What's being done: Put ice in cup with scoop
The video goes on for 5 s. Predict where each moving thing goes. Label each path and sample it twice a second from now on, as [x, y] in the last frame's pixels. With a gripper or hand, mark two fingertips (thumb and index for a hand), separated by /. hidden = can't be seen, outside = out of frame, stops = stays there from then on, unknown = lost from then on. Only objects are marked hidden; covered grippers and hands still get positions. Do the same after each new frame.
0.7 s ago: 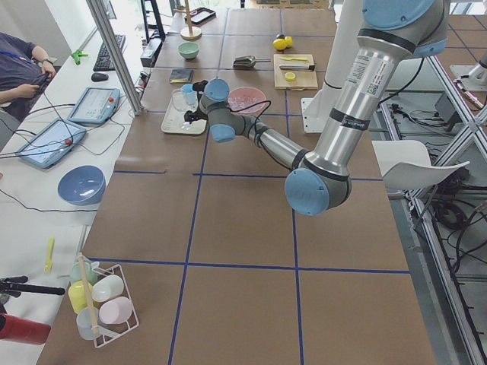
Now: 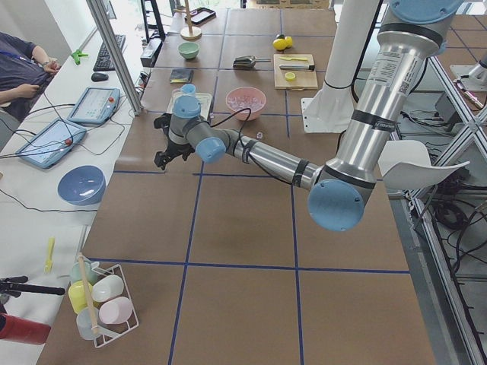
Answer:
human hand on the left: [38, 86]/[37, 90] [30, 74]/[32, 79] [23, 64]/[27, 69] outside outside outside outside outside outside outside outside
human hand on the right: [51, 71]/[56, 72] [39, 67]/[44, 70] [27, 63]/[34, 68] outside outside outside outside outside outside outside outside
robot's left gripper: [163, 168]/[183, 160] [163, 217]/[179, 198] [194, 250]/[198, 224] [203, 258]/[206, 232] [206, 264]/[210, 237] [210, 269]/[216, 241] [208, 264]/[213, 236] [205, 259]/[211, 232] stops

